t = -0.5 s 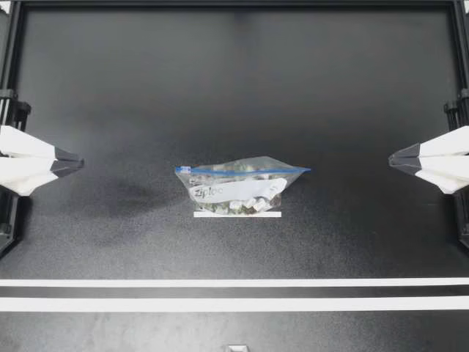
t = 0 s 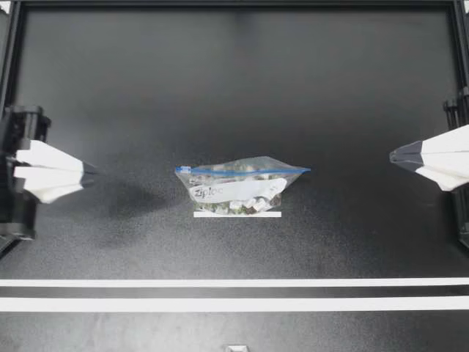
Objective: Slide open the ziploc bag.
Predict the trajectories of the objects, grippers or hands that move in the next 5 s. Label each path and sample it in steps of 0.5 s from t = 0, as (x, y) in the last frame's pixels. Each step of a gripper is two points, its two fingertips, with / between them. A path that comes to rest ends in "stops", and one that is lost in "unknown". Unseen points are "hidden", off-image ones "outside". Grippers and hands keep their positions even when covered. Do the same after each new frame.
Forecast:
robot's left gripper: (88, 164)/(88, 164) (145, 171)/(145, 171) (153, 148)/(155, 179) (166, 146)/(169, 177) (176, 147)/(179, 177) (178, 160)/(179, 164) (178, 162)/(178, 163) (178, 162)/(178, 163) (179, 162)/(179, 163) (174, 164)/(174, 165) (172, 165)/(172, 166)
robot's right gripper: (399, 152)/(399, 152) (332, 140)/(332, 140) (266, 142)/(267, 121) (207, 165)/(208, 121) (192, 173)/(193, 131) (188, 186)/(188, 144) (189, 189)/(189, 147) (192, 178)/(192, 159) (204, 167)/(204, 163) (254, 162)/(254, 157) (311, 161)/(310, 156)

